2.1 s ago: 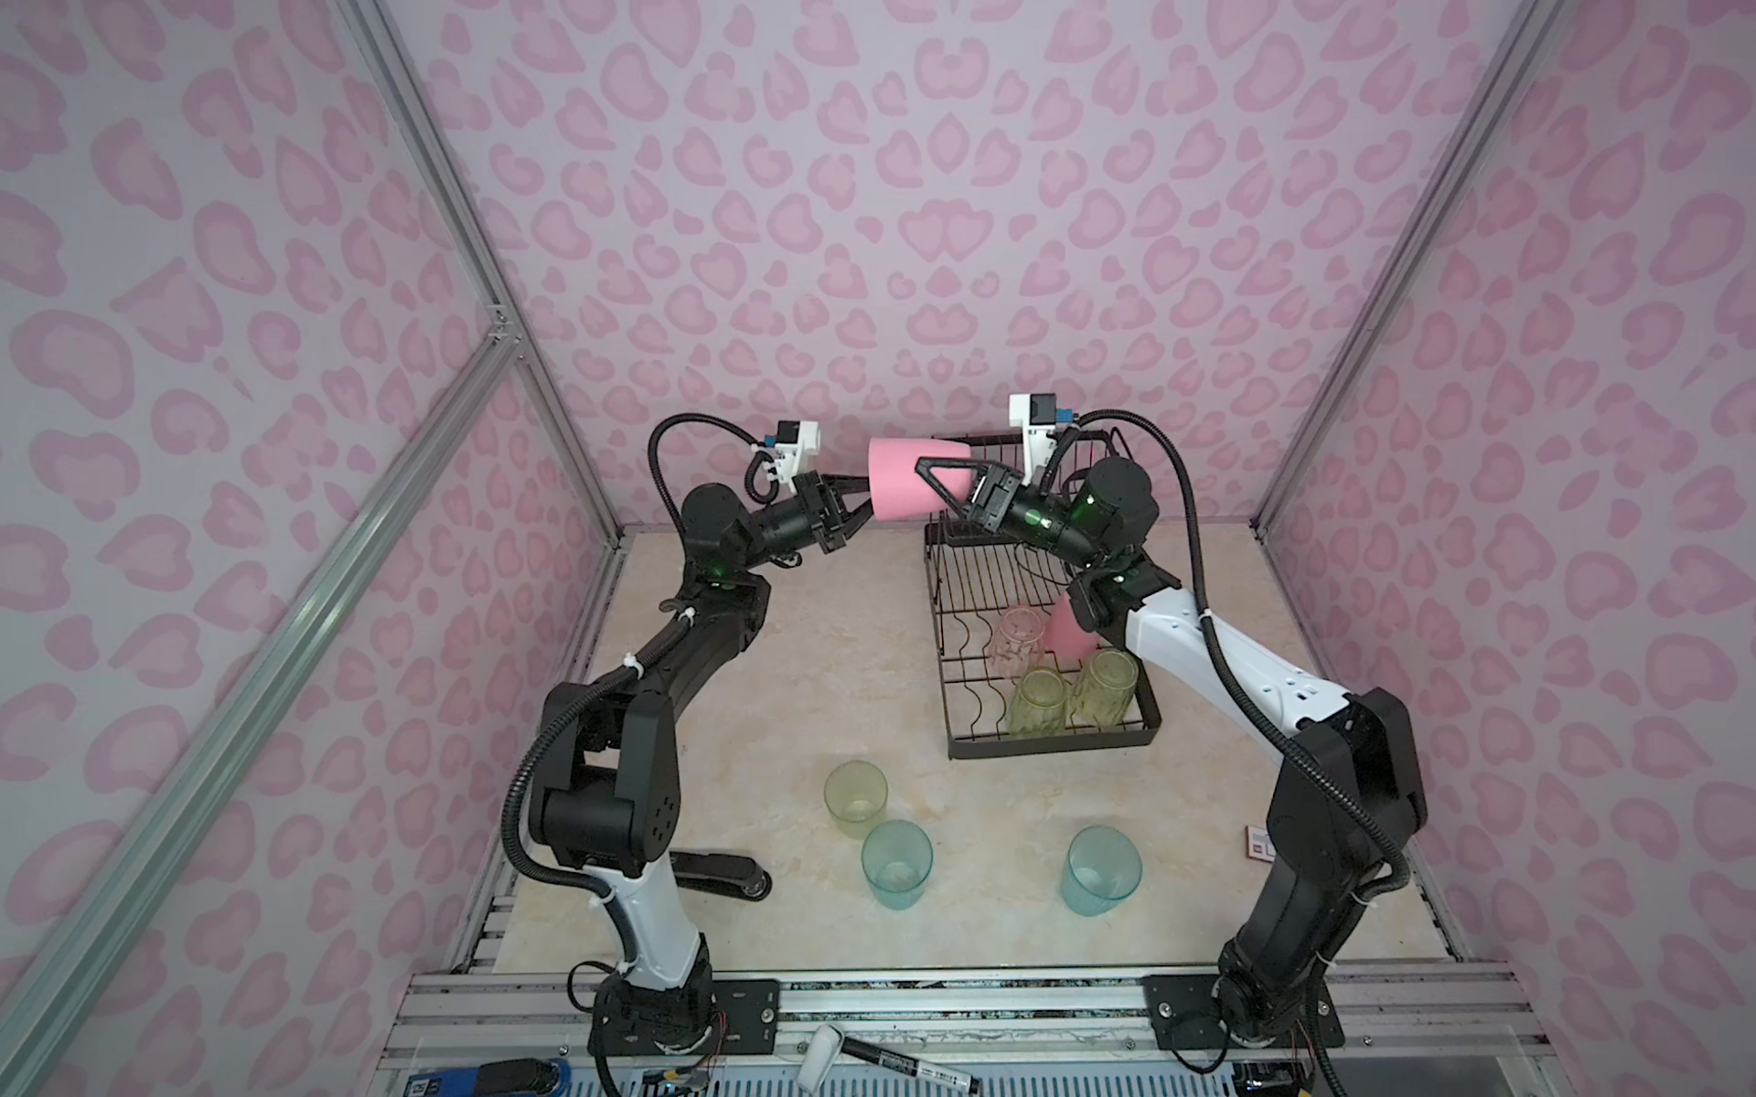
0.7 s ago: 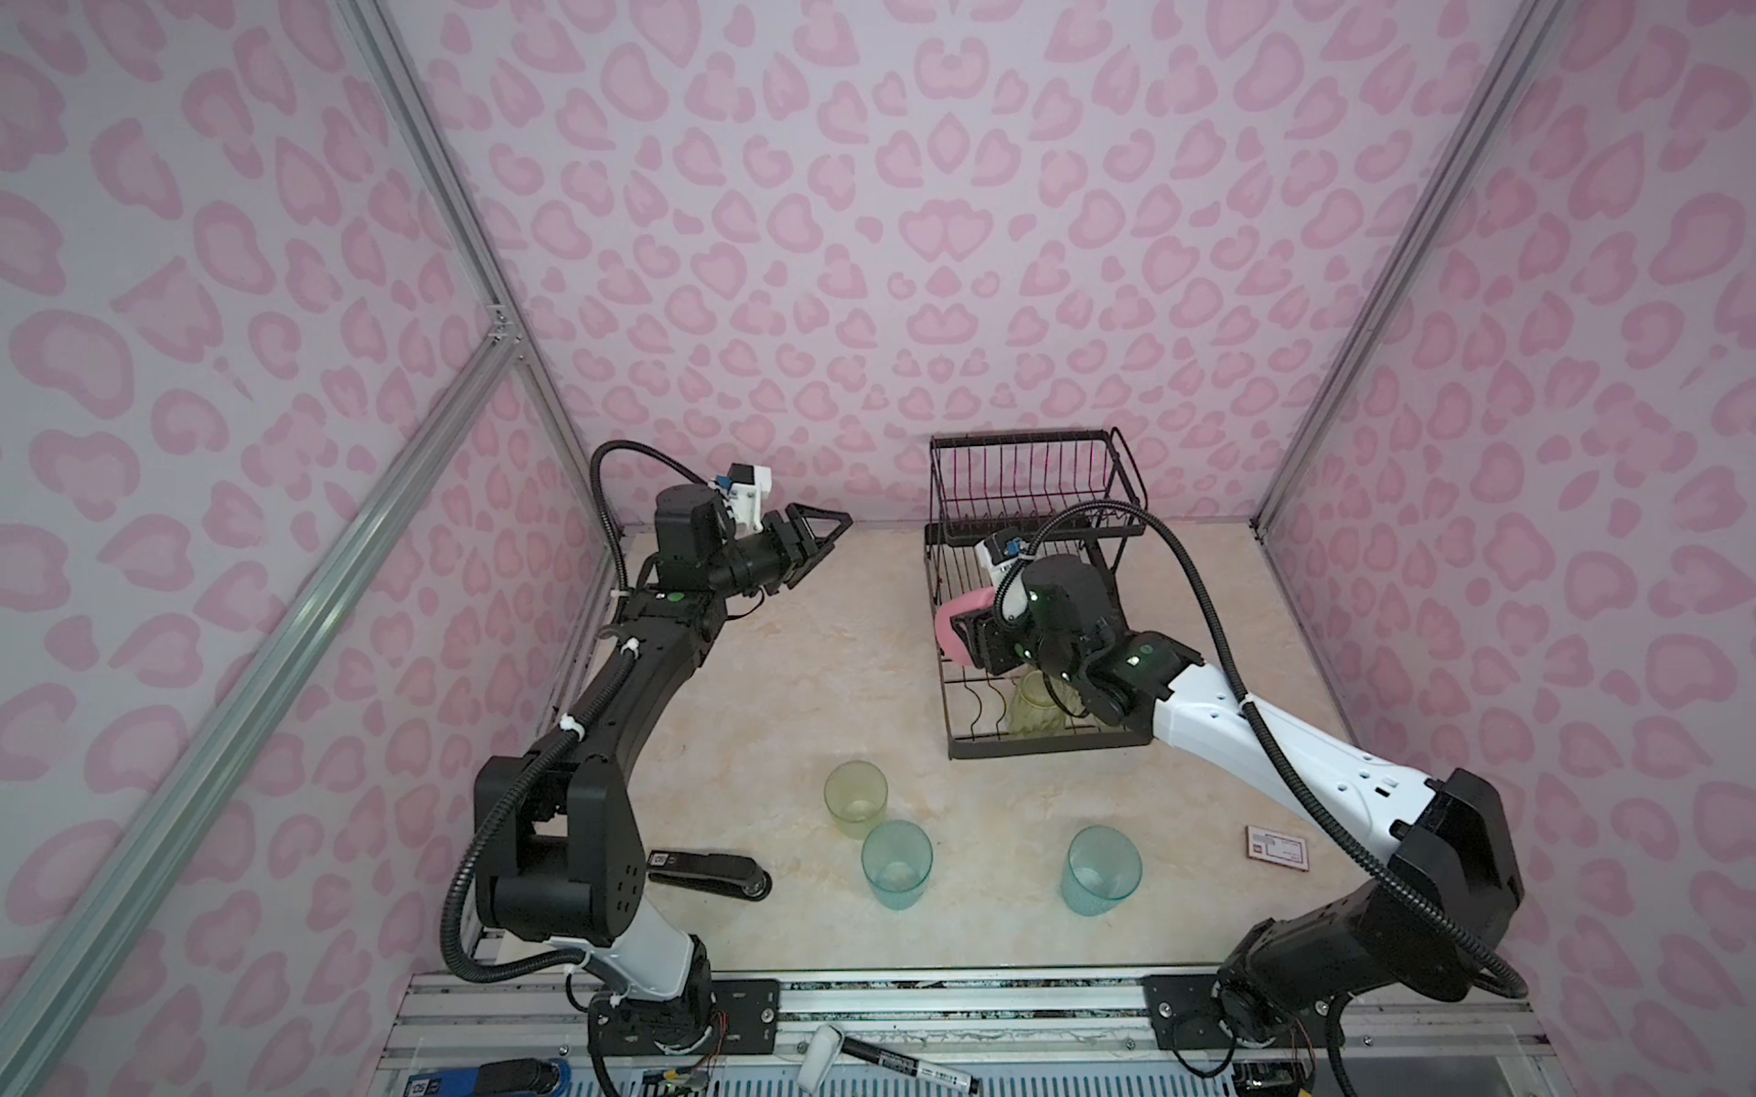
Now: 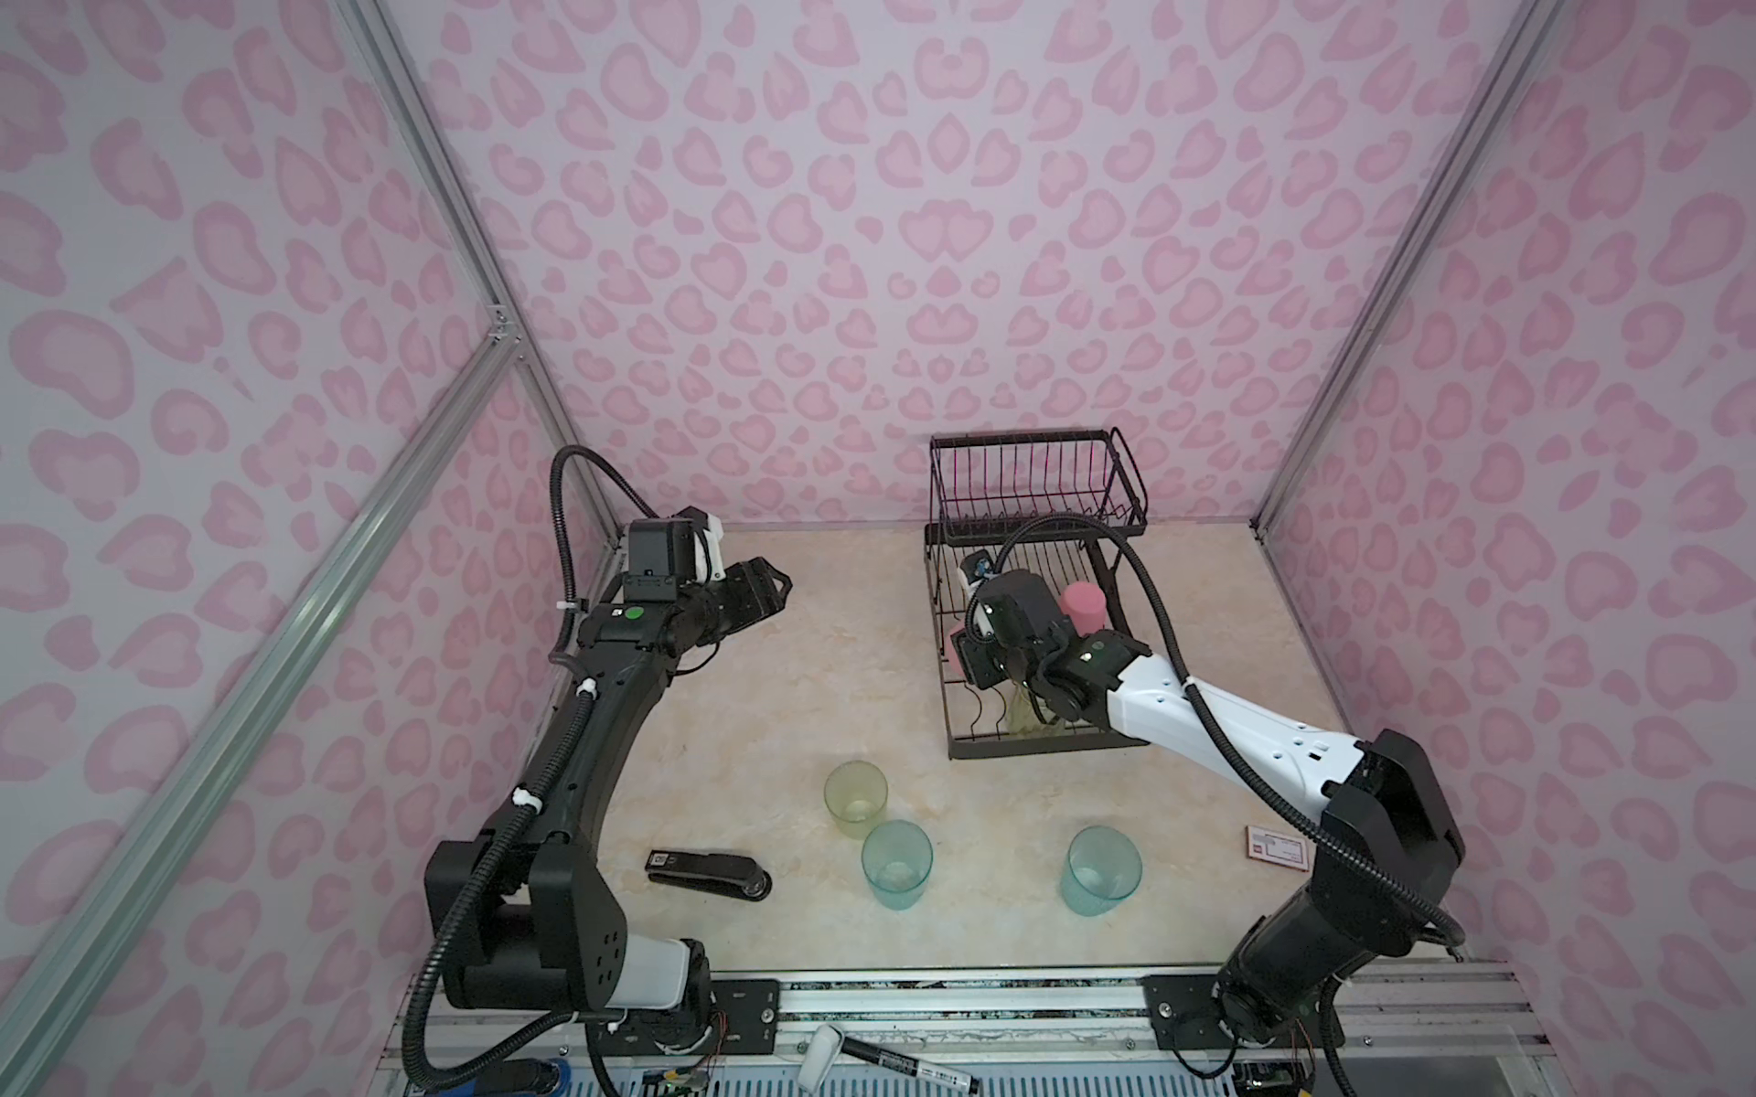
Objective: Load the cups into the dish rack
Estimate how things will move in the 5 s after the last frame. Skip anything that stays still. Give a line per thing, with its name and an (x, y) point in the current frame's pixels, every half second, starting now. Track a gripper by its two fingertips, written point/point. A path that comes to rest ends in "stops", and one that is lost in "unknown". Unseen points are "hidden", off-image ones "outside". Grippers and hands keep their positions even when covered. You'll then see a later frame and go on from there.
pink cup: (977, 650) hidden hidden hidden (979, 702) stops
robot's left gripper: (749, 603)/(790, 582) (744, 606)/(786, 587) (748, 609)/(790, 590) (750, 609)/(792, 590) (750, 610)/(792, 591) (750, 610)/(793, 591) (761, 628)/(806, 613) (788, 711)/(835, 709) (808, 785)/(850, 789) (816, 780)/(845, 785) (827, 774)/(839, 777)
robot's right gripper: (958, 640)/(1000, 621) (956, 660)/(997, 638) (956, 678)/(995, 656) (955, 696)/(994, 674) (949, 700)/(999, 672) (947, 681)/(1002, 652) (965, 670)/(1019, 645) (1037, 675)/(1088, 668) (1035, 671)/(1082, 667) stops

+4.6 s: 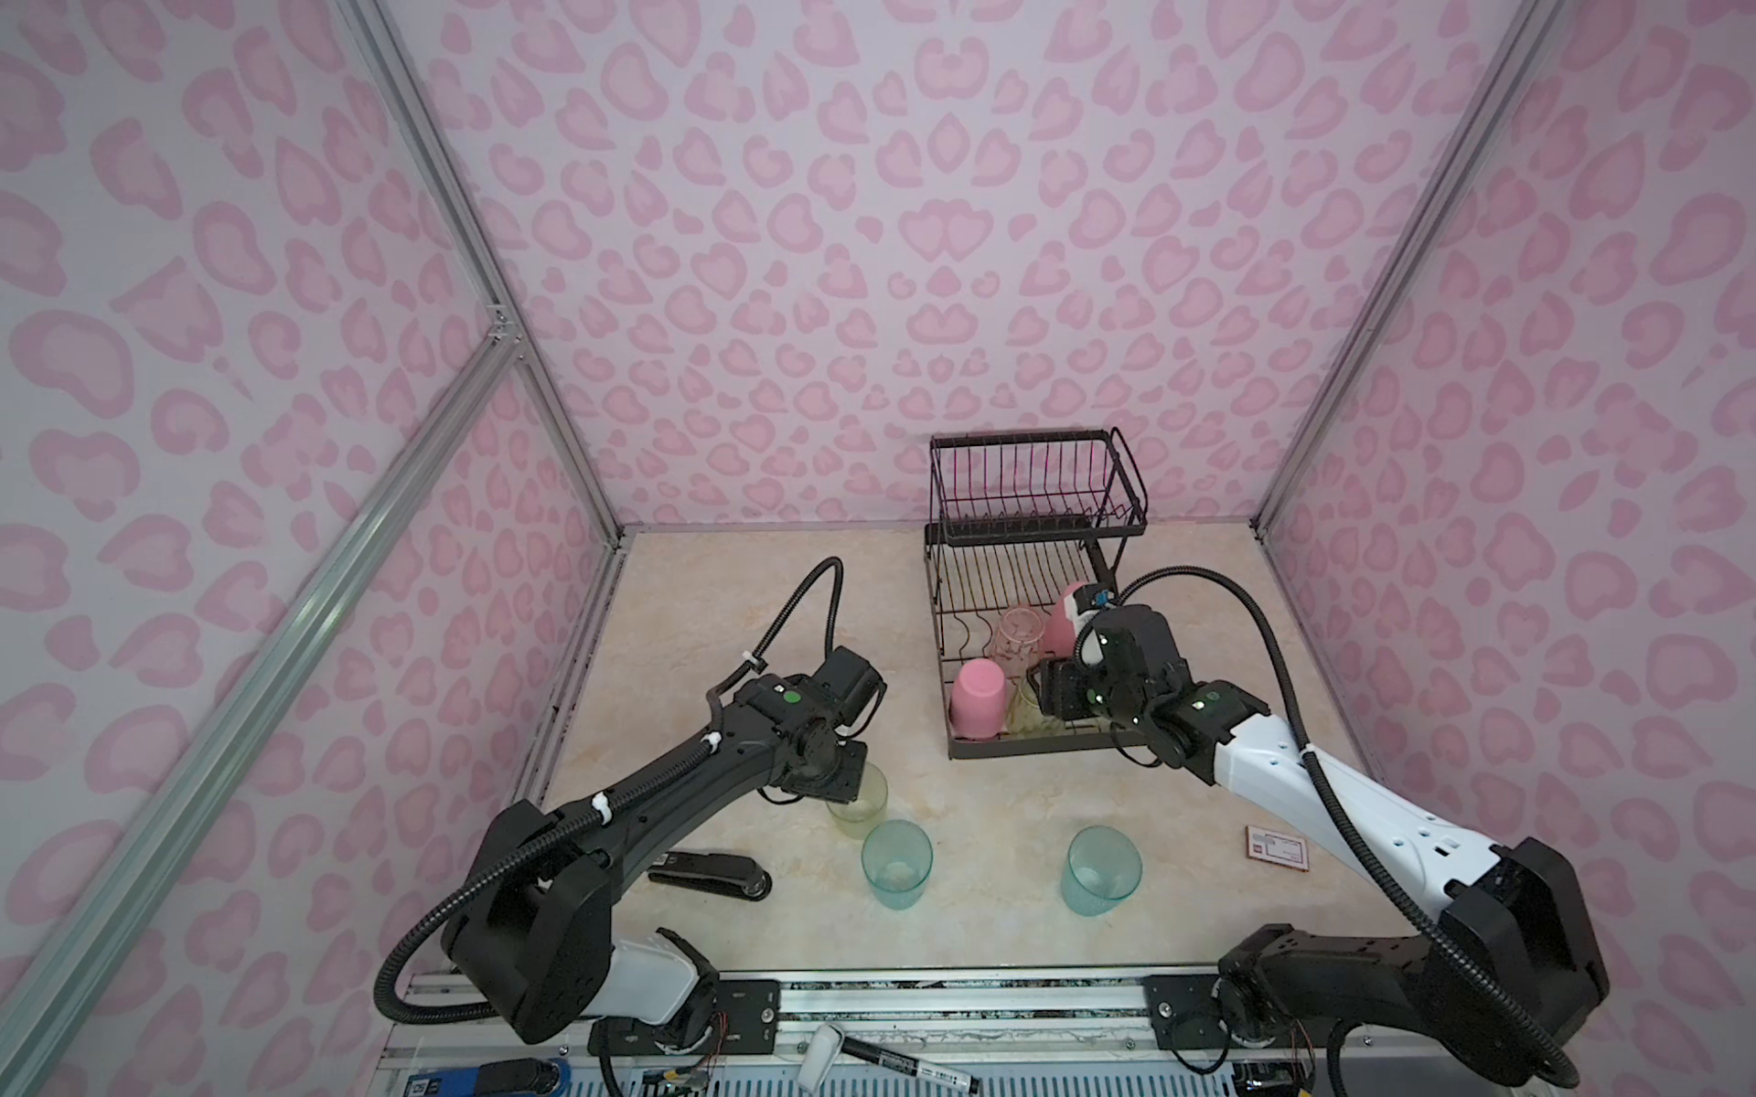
translucent yellow cup: (856, 795) (856, 765) (856, 735) (864, 673) (887, 598) (905, 512) (929, 475) (950, 461) (963, 462) stops
robot's left gripper: (816, 779)/(843, 784) (832, 773)/(840, 775) (836, 753)/(840, 753) (828, 671)/(831, 671) (851, 606)/(854, 605) (867, 515)/(869, 514) (890, 478)/(892, 477) (914, 470)/(915, 469) (927, 473)/(928, 472) (937, 474)/(938, 473) (950, 477)/(952, 476)
robot's right gripper: (1029, 674)/(1075, 669) (1024, 672)/(1069, 667) (1021, 662)/(1066, 657) (1010, 636)/(1056, 630) (997, 602)/(1044, 595) (1010, 487)/(1045, 504) (1014, 425)/(1019, 468) (1010, 409)/(1005, 459) (1002, 422)/(1002, 470) (991, 435)/(992, 483) (989, 432)/(988, 481)

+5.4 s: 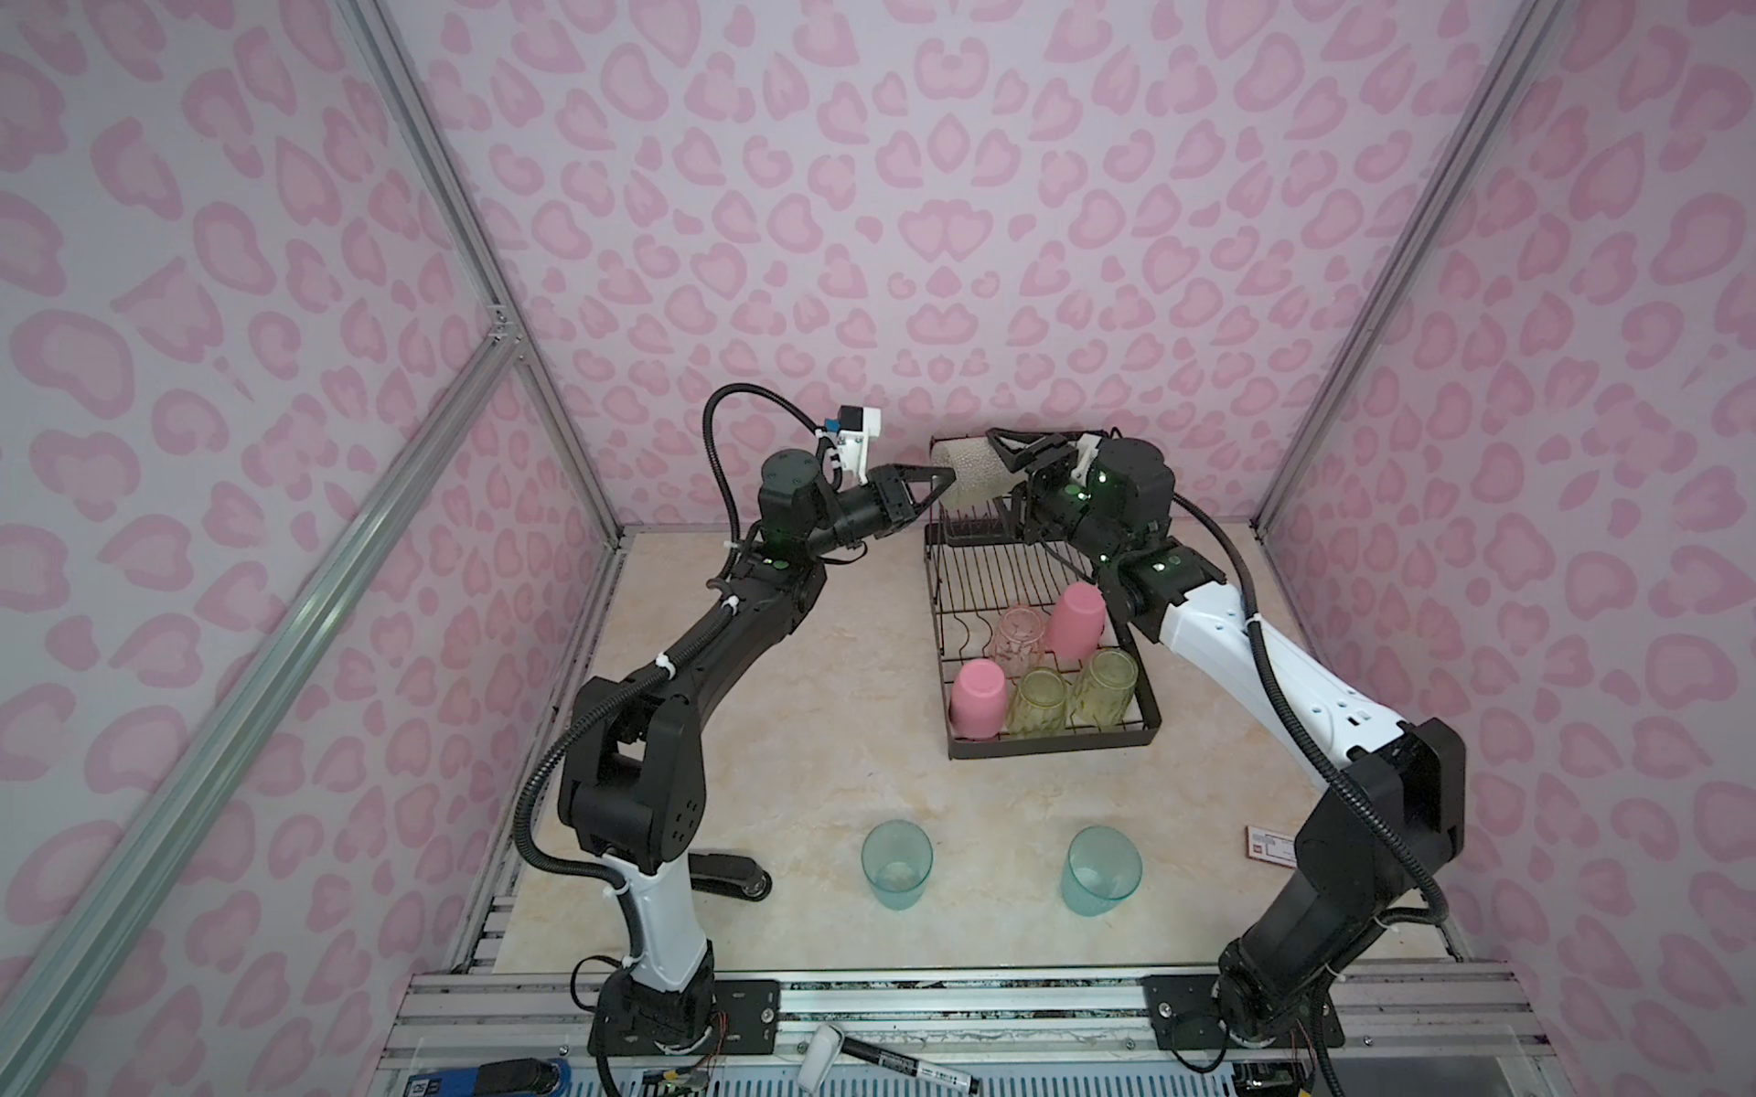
translucent yellow cup: (974, 472) (1003, 473) (1043, 472) (1067, 461) hidden hidden hidden hidden hidden (1095, 477) (1095, 477)
robot's left gripper: (950, 479)/(956, 475) (942, 486)/(953, 476) (907, 494)/(926, 481) (851, 535)/(888, 522) (828, 597)/(871, 590) (828, 601)/(871, 596) (829, 600)/(872, 596) (829, 598)/(873, 594) (827, 601)/(871, 596) (833, 622)/(880, 620) (822, 728)/(870, 738)
robot's right gripper: (989, 435)/(987, 478) (1000, 439)/(1005, 478) (1051, 433)/(1071, 466) (1075, 420)/(1116, 438) (1060, 427)/(1106, 430) (1066, 438)/(1111, 438) (1072, 454)/(1116, 456) (1067, 441)/(1129, 444) (1081, 420)/(1147, 426) (1123, 478)/(1186, 487) (1110, 582)/(1166, 592)

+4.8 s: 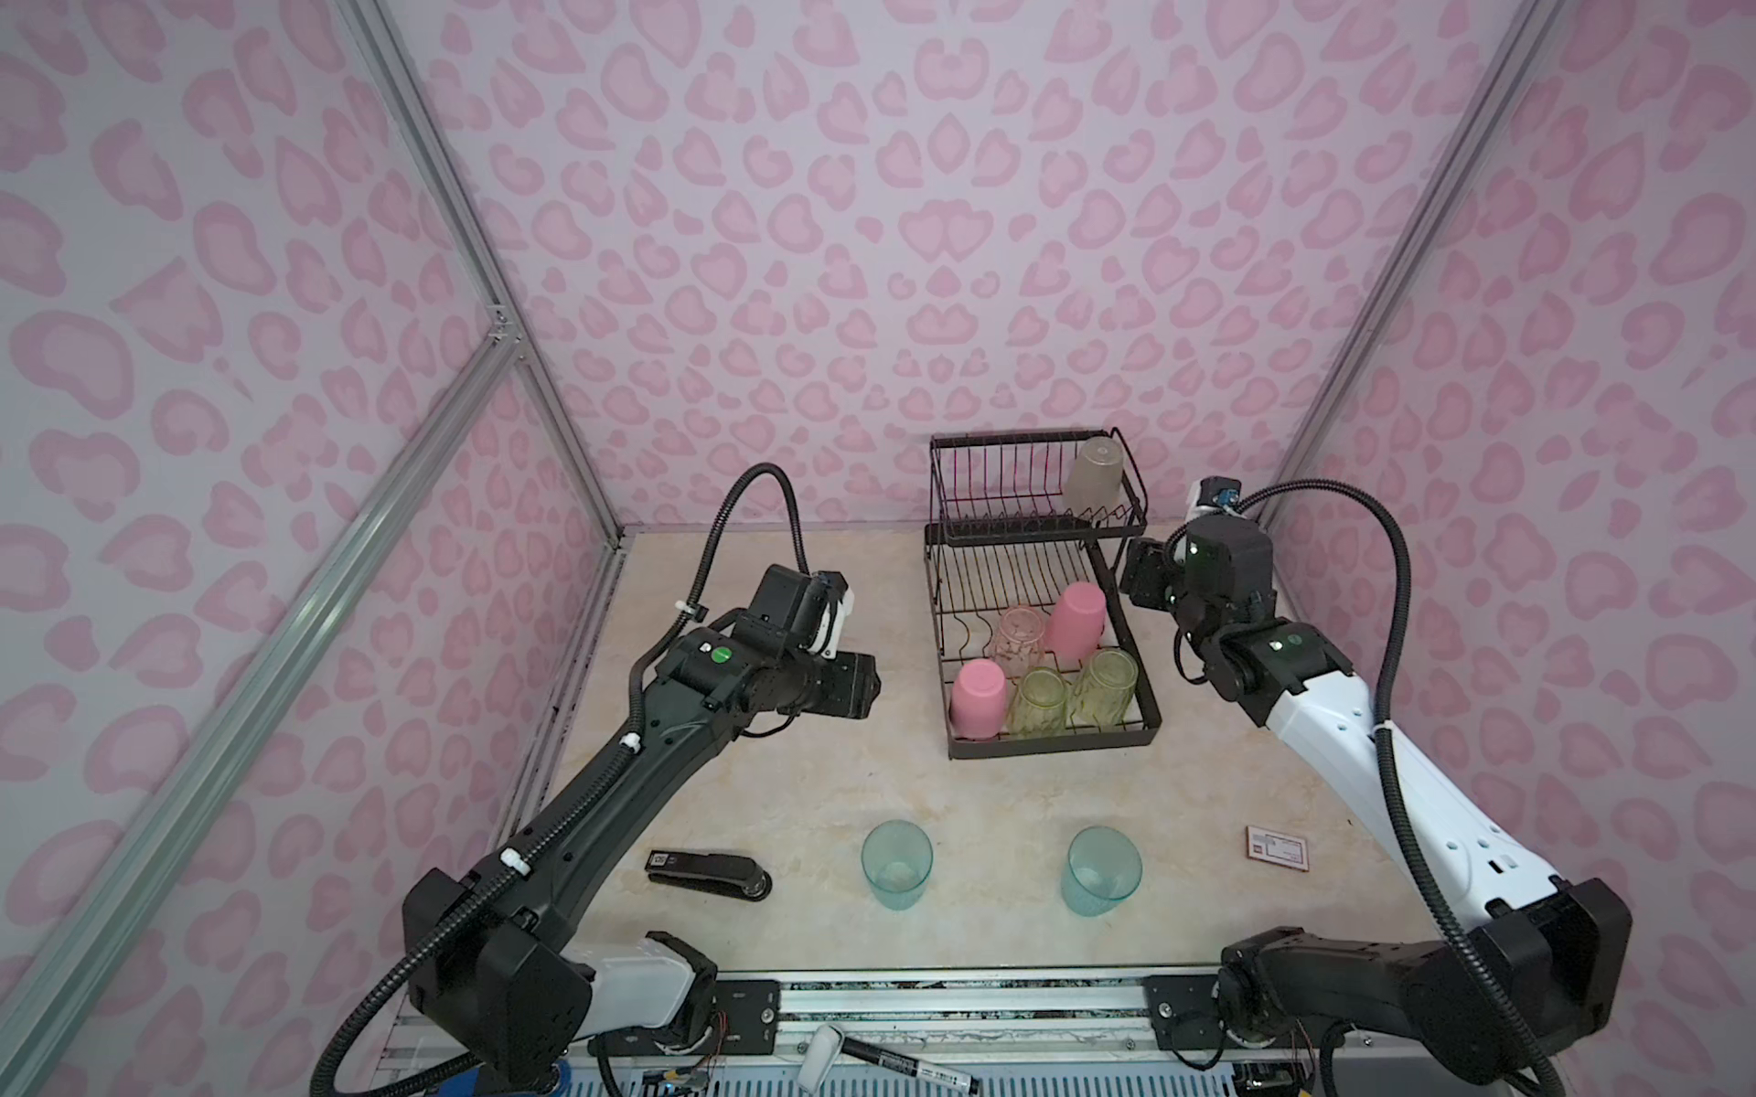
translucent teal cup: (897, 864) (897, 864) (897, 864) (895, 864) (899, 864) (905, 853) (911, 782) (919, 595) (925, 480) (933, 465) (948, 467)
robot's left gripper: (828, 681)/(877, 686) (836, 785)/(880, 803) (851, 819)/(883, 836) (868, 820)/(885, 830) (875, 827)/(884, 833) (879, 827)/(883, 830) (878, 759)/(881, 761) (877, 586)/(880, 586) (883, 482)/(886, 481) (893, 466)/(894, 465) (909, 473)/(911, 472)
robot's right gripper: (1132, 544)/(1190, 555) (1095, 601)/(1149, 609) (1087, 601)/(1140, 608) (1085, 599)/(1137, 606) (1084, 604)/(1136, 610) (1087, 603)/(1139, 610) (1083, 590)/(1136, 598) (1042, 512)/(1096, 519) (1039, 433)/(1073, 465) (1018, 415)/(1024, 463) (994, 413)/(993, 465)

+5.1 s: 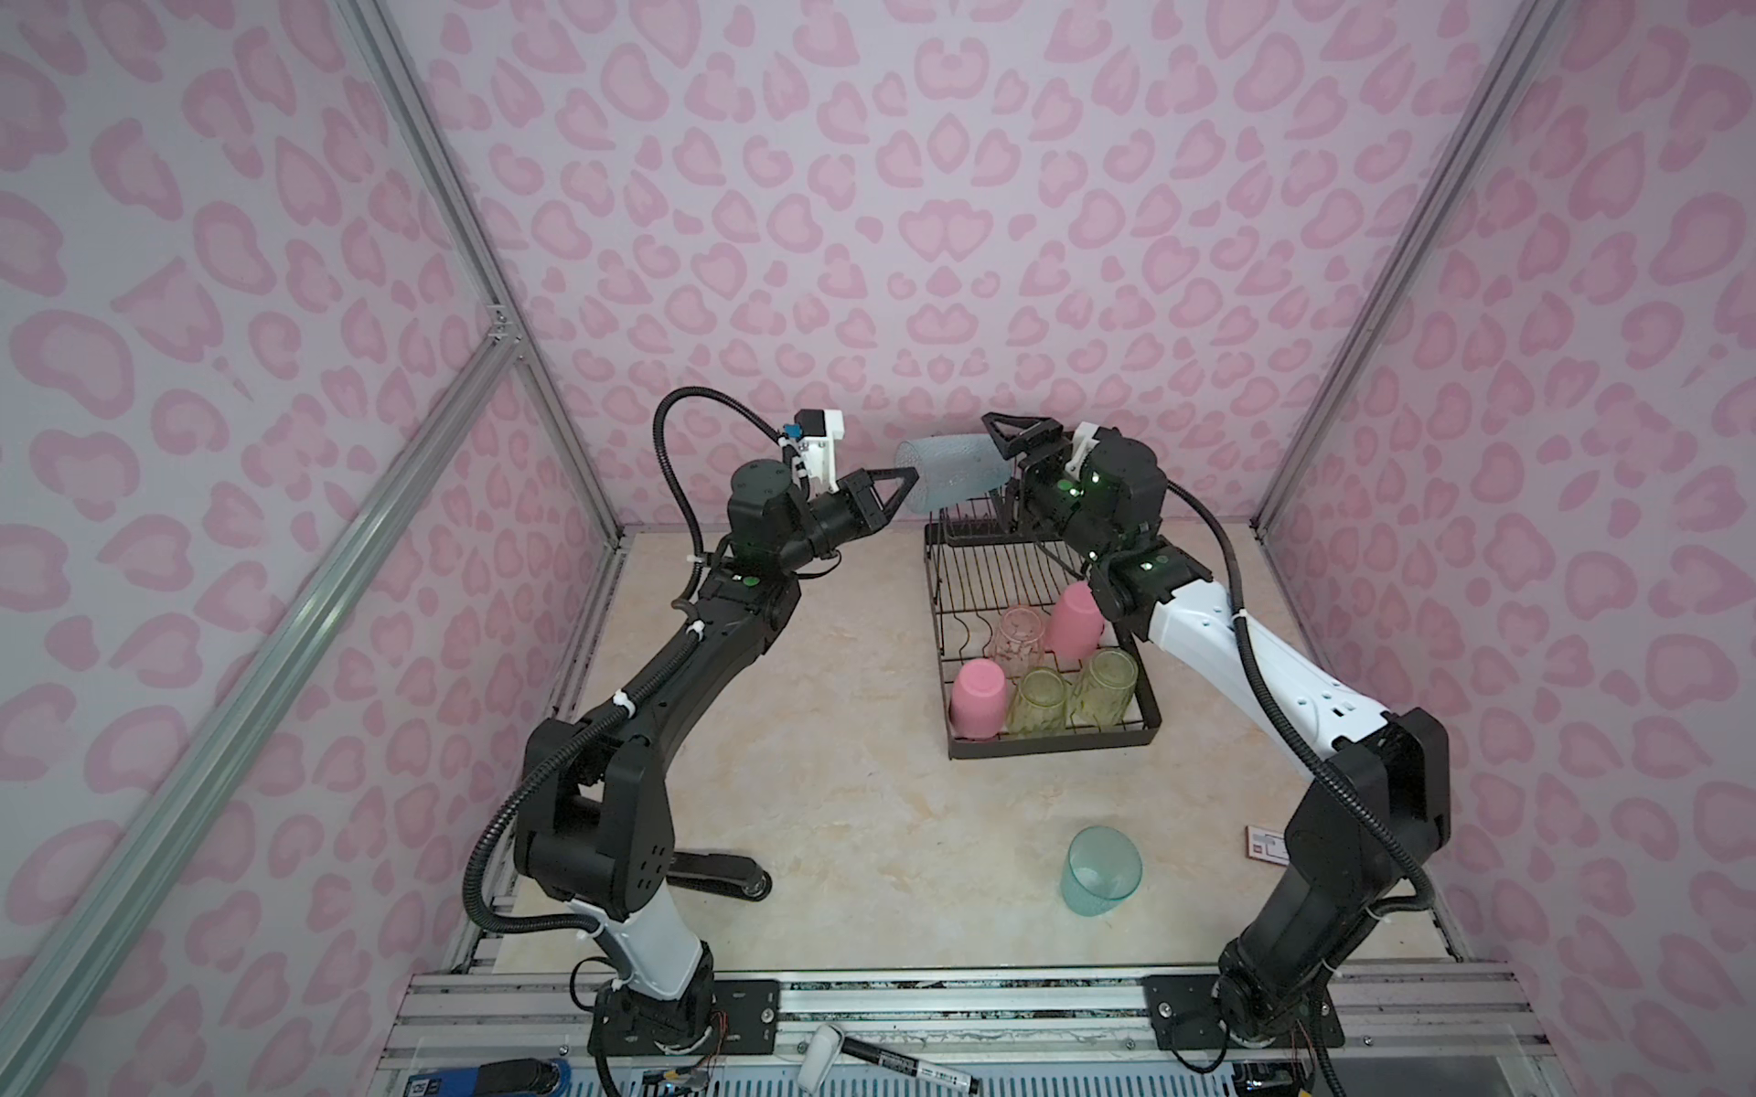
translucent teal cup: (952, 469) (955, 468) (956, 466) (960, 466) (977, 470) (996, 481) (1018, 474) hidden hidden hidden hidden
robot's left gripper: (913, 473)/(915, 473) (925, 474)/(926, 473) (921, 473)/(933, 468) (916, 477)/(933, 470) (870, 491)/(900, 481) (814, 525)/(862, 515) (786, 572)/(848, 565) (794, 578)/(855, 574) stops
robot's right gripper: (986, 417)/(984, 470) (969, 427)/(967, 475) (970, 425)/(967, 466) (978, 422)/(978, 463) (994, 420)/(1002, 458) (1011, 428)/(1034, 458) (1021, 416)/(1060, 436) stops

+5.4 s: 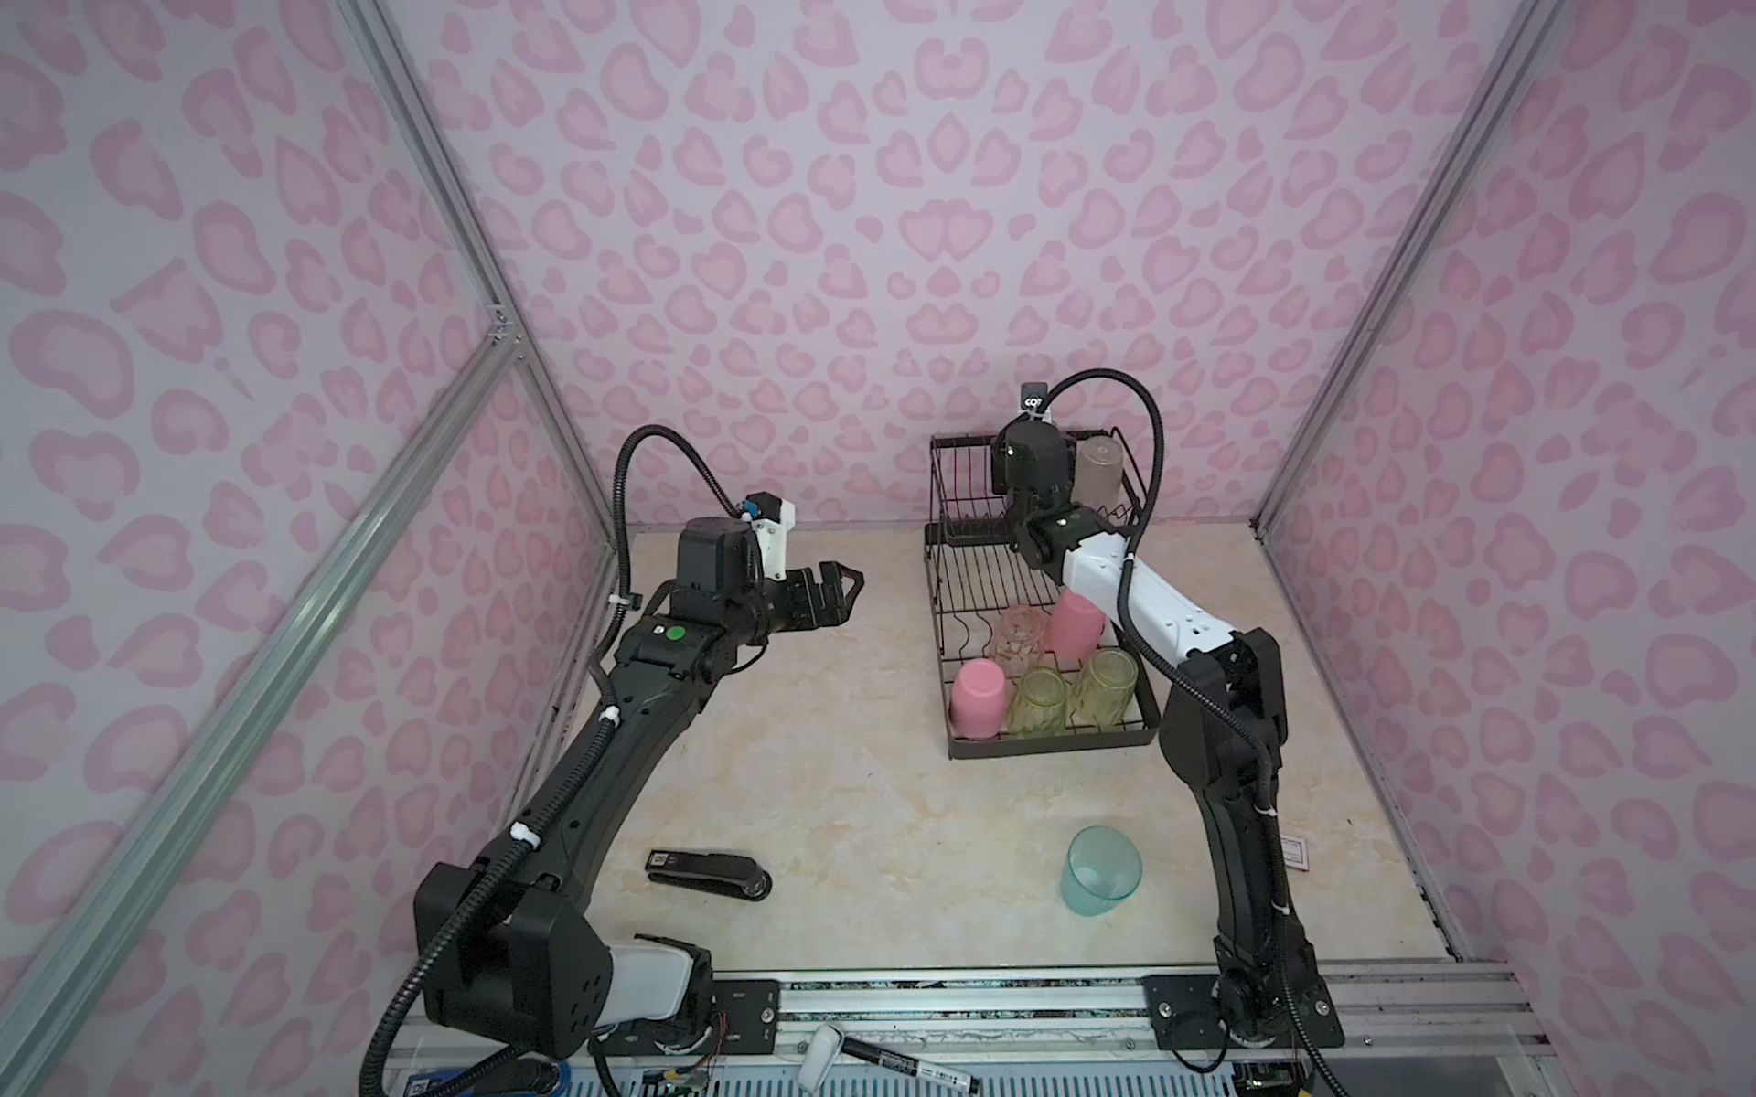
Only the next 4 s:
robot's left gripper: (802, 584)/(860, 579) (804, 585)/(862, 579) (806, 587)/(864, 581) (806, 590)/(863, 578) (829, 611)/(887, 600) (908, 667)/(965, 677) (994, 746)/(1035, 787) (1053, 778)/(1075, 818) (1075, 799)/(1091, 838)
robot's right gripper: (1013, 435)/(1057, 435) (1006, 426)/(1067, 426) (1019, 407)/(1090, 408) (1039, 454)/(1114, 454) (1158, 485)/(1235, 498) (1190, 514)/(1260, 533) (1268, 549)/(1312, 585) stops

